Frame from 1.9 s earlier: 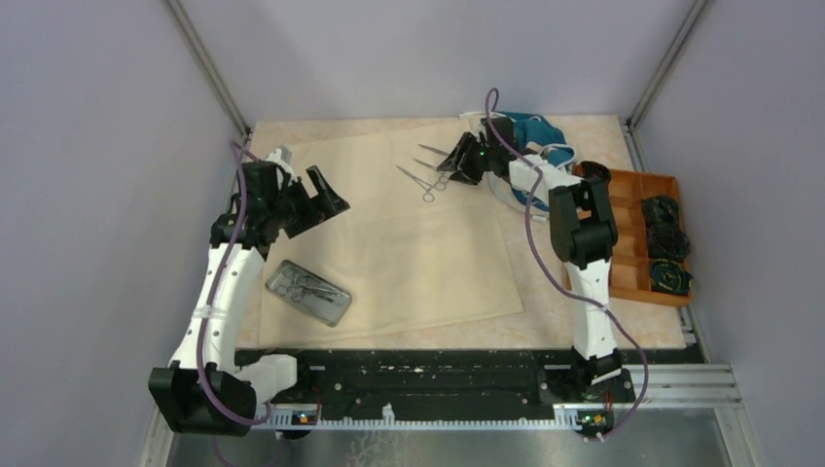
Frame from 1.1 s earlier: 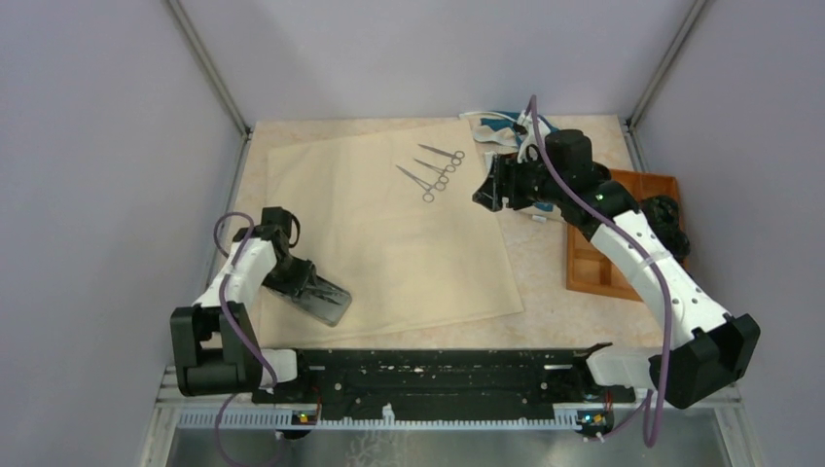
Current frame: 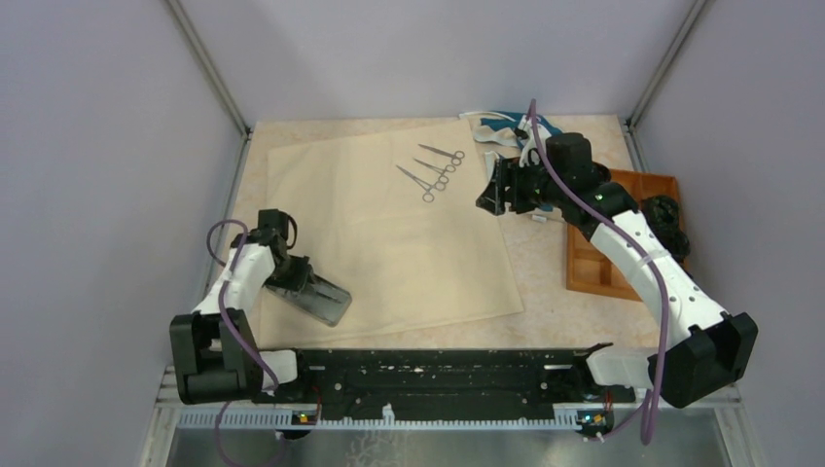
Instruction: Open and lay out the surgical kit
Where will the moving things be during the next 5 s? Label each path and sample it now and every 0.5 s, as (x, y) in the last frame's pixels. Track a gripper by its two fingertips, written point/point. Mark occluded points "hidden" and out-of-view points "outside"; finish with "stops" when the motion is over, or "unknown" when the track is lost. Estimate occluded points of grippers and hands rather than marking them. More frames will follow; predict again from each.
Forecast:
robot's right gripper: (479, 201)/(501, 196) (474, 206)/(496, 202) (474, 209)/(496, 205) (474, 209)/(496, 205) (474, 209)/(498, 205) (476, 214)/(507, 210) stops

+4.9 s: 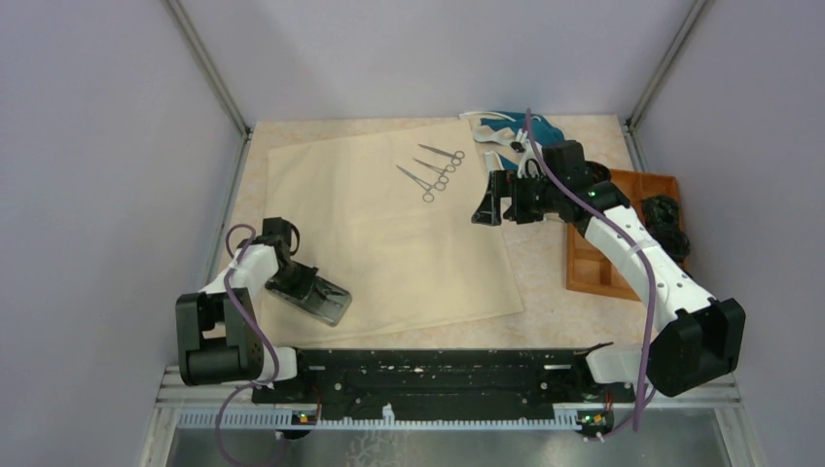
small steel scissors: (307, 288) (307, 285) (316, 276) (343, 258) (382, 266) (399, 276) (401, 278) (401, 278) (442, 226) (448, 166) (444, 155)
robot's left gripper: (322, 297)/(322, 296) (318, 289)/(318, 288) (323, 271)/(323, 271) (339, 255)/(339, 255) (384, 268)/(384, 268) (398, 281)/(398, 281) (401, 285)/(401, 285) (401, 288)/(401, 288) (383, 252)/(402, 252) (361, 229)/(388, 226) (353, 232)/(383, 233)
robot's right gripper: (474, 218)/(503, 215) (474, 218)/(503, 215) (466, 223)/(492, 221) (452, 230)/(471, 232) (422, 234)/(426, 234) (418, 264)/(416, 263) (415, 273)/(415, 273) (415, 273)/(415, 273) (459, 225)/(460, 225) (464, 171)/(465, 172) (449, 163)/(449, 163)

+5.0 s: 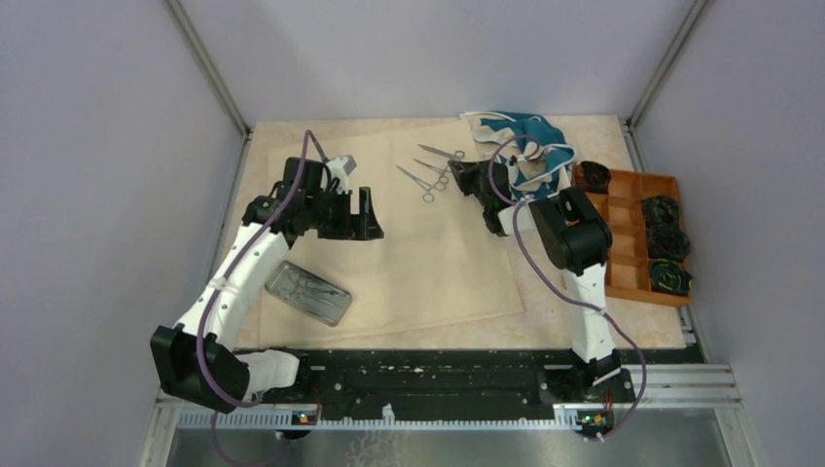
robot's left gripper: (353, 233)/(382, 233) (351, 234)/(381, 237) (351, 235)/(382, 240) (351, 235)/(382, 241) (351, 235)/(382, 241) (351, 237)/(382, 240) (310, 264)/(339, 250) (302, 301)/(313, 287) (315, 307)/(321, 296) (320, 302)/(323, 296) (314, 293)/(315, 292)
robot's right gripper: (450, 163)/(450, 163) (446, 167)/(446, 168) (442, 174)/(442, 174) (441, 172)/(441, 176) (439, 168)/(440, 178) (450, 174)/(455, 189) (477, 202)/(496, 206) (497, 226)/(518, 223) (499, 235)/(521, 230) stops

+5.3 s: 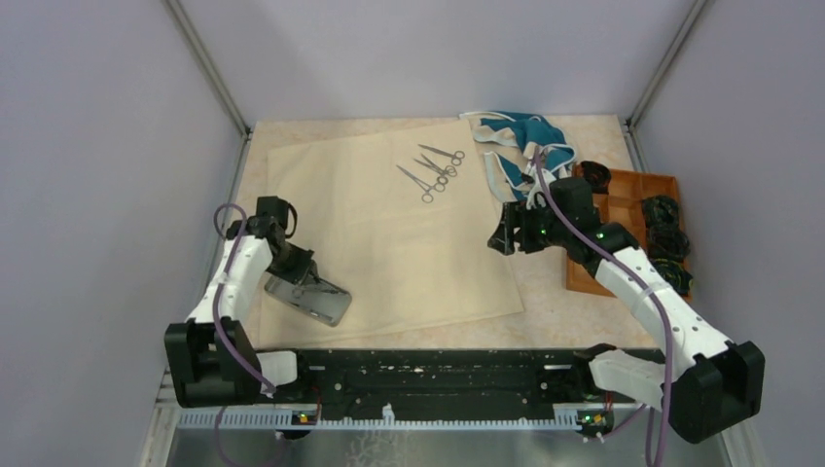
steel ring-handled forceps: (311, 276) (333, 252) (389, 246) (404, 248) (418, 247) (423, 230) (424, 242) (426, 253) (426, 243) (416, 199) (422, 180)
robot's left gripper: (315, 280)/(316, 279) (337, 258)/(338, 257) (390, 265)/(391, 264) (407, 262)/(409, 263) (394, 264)/(418, 262) (422, 266)/(422, 266) (408, 286)/(408, 286) (410, 293)/(410, 293) (409, 292)/(410, 292) (336, 211)/(370, 203) (331, 220)/(366, 215)
robot's right gripper: (490, 241)/(512, 237) (462, 240)/(479, 241) (415, 219)/(427, 230) (413, 228)/(417, 231) (426, 230)/(426, 230) (432, 213)/(432, 214) (443, 233)/(445, 226) (434, 237)/(434, 235) (429, 229)/(429, 229) (438, 185)/(438, 186) (444, 167)/(445, 167)

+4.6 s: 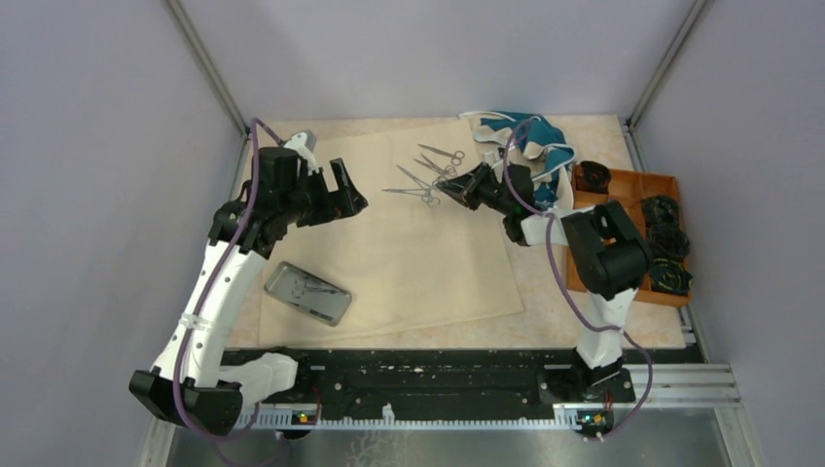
steel ring-handled forceps: (416, 191) (424, 176) (427, 168) (425, 171) (424, 175) stops
robot's left gripper: (331, 210)/(365, 202) (328, 219)/(363, 214) (327, 219)/(362, 215) (329, 220)/(363, 216) (329, 220)/(363, 217) (329, 220)/(363, 217) (329, 220)/(363, 217) (329, 220)/(363, 217) (329, 220)/(364, 218) (325, 220)/(360, 217) (303, 263)/(338, 248)
robot's right gripper: (438, 184)/(438, 185) (444, 163)/(444, 163) (443, 169)/(444, 169) (440, 174)/(440, 174) (440, 174)/(440, 174) (440, 178)/(440, 178) (440, 181)/(440, 182) (439, 181)/(440, 184) (437, 179)/(441, 189) (428, 178)/(441, 195) (455, 196)/(479, 203)

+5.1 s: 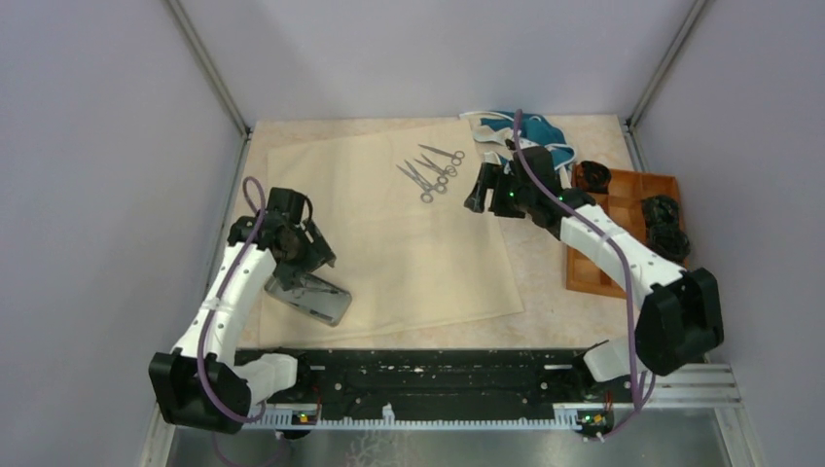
steel surgical scissors: (312, 288) (312, 288) (312, 288) (312, 288) (312, 288) (312, 295) (312, 295) (312, 293) (311, 291) (311, 288) (356, 275)
robot's left gripper: (302, 283)/(330, 264) (294, 300)/(302, 286) (297, 292)/(301, 283) (307, 296)/(311, 287) (308, 295)/(312, 286) (304, 302)/(308, 293) (308, 298)/(312, 288) (313, 301)/(317, 292) (315, 293)/(315, 293) (306, 291)/(306, 291) (352, 251)/(352, 251)
robot's right gripper: (467, 203)/(493, 206) (489, 221)/(516, 218) (488, 229)/(515, 227) (488, 229)/(515, 227) (488, 230)/(515, 228) (488, 232)/(515, 229) (488, 232)/(515, 229) (488, 232)/(515, 229) (488, 232)/(515, 229) (486, 233)/(513, 230) (463, 241)/(482, 238)

